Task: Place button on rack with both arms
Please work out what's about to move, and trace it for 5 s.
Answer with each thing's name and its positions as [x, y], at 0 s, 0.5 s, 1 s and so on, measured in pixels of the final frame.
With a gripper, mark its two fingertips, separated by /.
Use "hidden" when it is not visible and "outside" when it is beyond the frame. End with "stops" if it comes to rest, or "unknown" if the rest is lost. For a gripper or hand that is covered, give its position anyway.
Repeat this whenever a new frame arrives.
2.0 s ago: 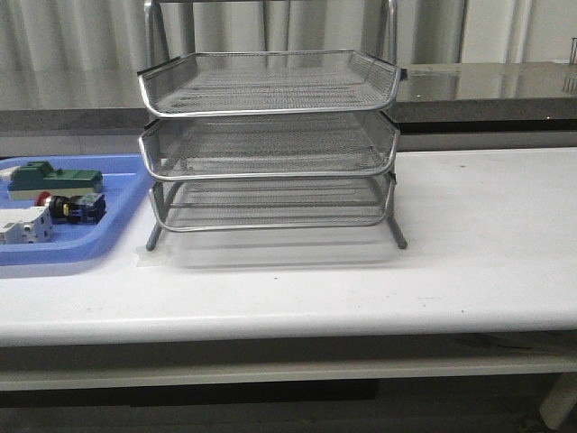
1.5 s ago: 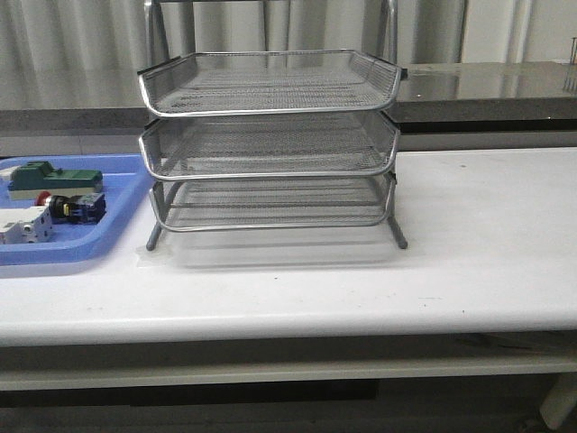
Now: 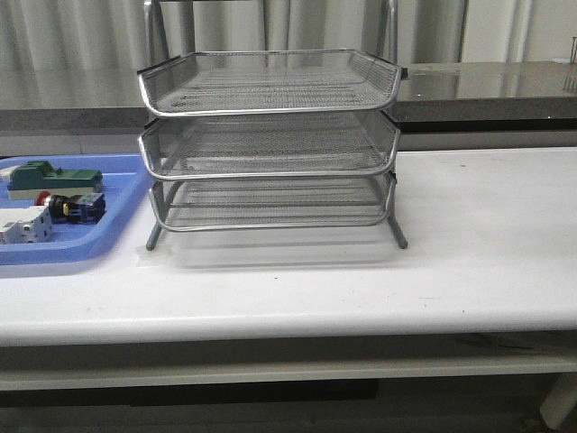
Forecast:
silver mesh rack tray: [269, 145] [269, 145] [269, 145] [269, 145] [268, 144] [266, 145] [264, 153] [264, 165] [263, 178] stops
robot's right gripper: outside [486, 99]/[515, 133] [416, 132]/[437, 162] [371, 147]/[391, 173] [362, 148]/[380, 172] [369, 158]/[374, 165] [372, 186]/[378, 194] [402, 225]/[409, 234] [397, 223]/[427, 258] [405, 185]/[449, 230] [566, 190]/outside

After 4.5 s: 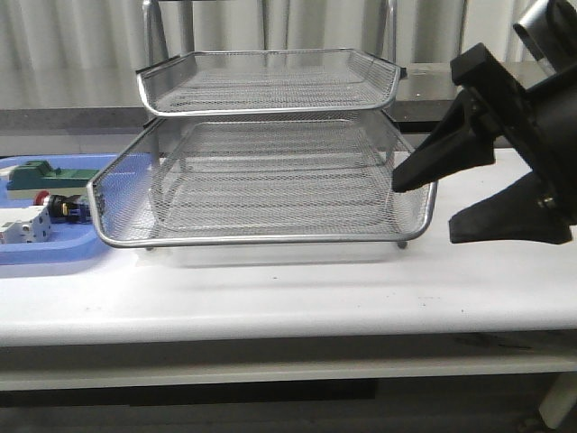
robot's right gripper: [405, 185]/[449, 230] [566, 190]/outside outside outside outside stops

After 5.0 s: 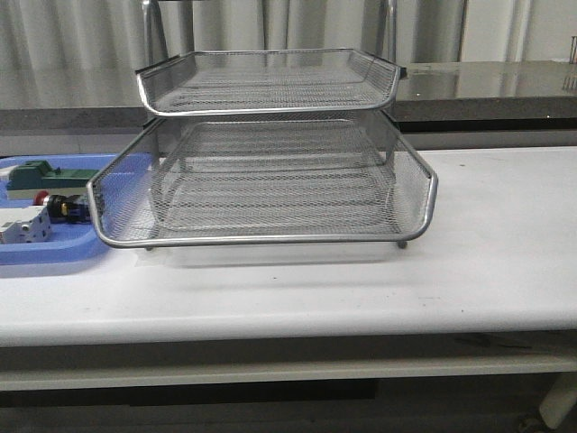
red push button switch: [71, 207] [71, 207] [71, 207] [71, 207] [71, 207] [71, 207] [71, 207] [67, 207] [60, 169] [50, 106] [57, 62]
robot's left gripper: outside outside outside/[25, 106] [33, 128]/[52, 153] [51, 156]/[67, 180] [65, 175]/[79, 200] [69, 184]/[83, 209] [72, 199]/[85, 222] [75, 184]/[82, 194] [62, 121]/[75, 128] [37, 37]/[56, 41]

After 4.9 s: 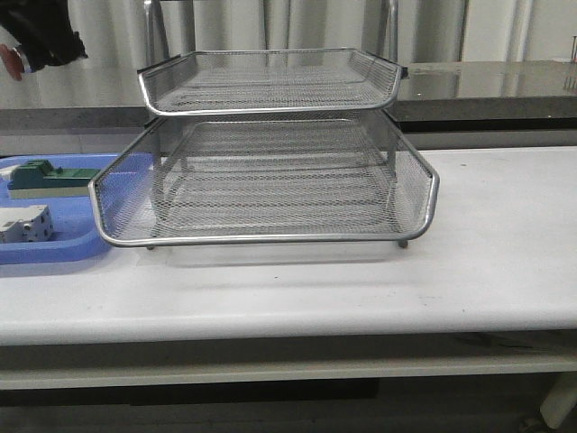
red push button switch: [41, 55] [119, 88] [197, 121] [259, 153] [259, 178] [259, 188] stops
robot's left gripper: [46, 48]/[64, 52] [56, 19]/[74, 21] [224, 71]/[240, 76] [284, 158]/[300, 167] [280, 185]/[301, 197] [273, 180]/[312, 202] [279, 124]/[322, 137] [189, 17]/[234, 30] outside outside outside

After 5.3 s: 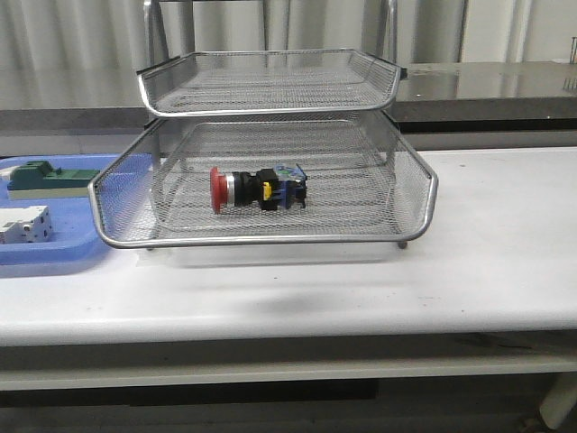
red push button switch: [259, 188] [259, 188] [259, 188] [259, 188] [259, 188] [259, 188] [259, 188] [259, 188] [260, 184] [263, 164] [266, 145]
silver mesh rack tray: [262, 180] [262, 180] [262, 180] [262, 180] [262, 180] [262, 180] [262, 180] [262, 180] [264, 177] [267, 161] [269, 147]
robot's right gripper: outside outside outside outside outside [560, 242]/[560, 242] [368, 272]/[368, 272] [297, 319]/[297, 319] [303, 275]/[303, 275] [305, 226]/[305, 226] [304, 204]/[304, 204]

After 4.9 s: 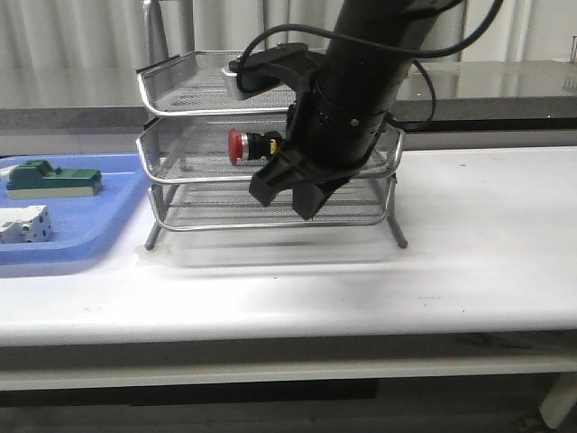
robot's right gripper: [304, 210]/[304, 210] [315, 205]/[315, 205] [347, 162]/[347, 162] [511, 103]/[511, 103] outside outside outside outside outside outside outside

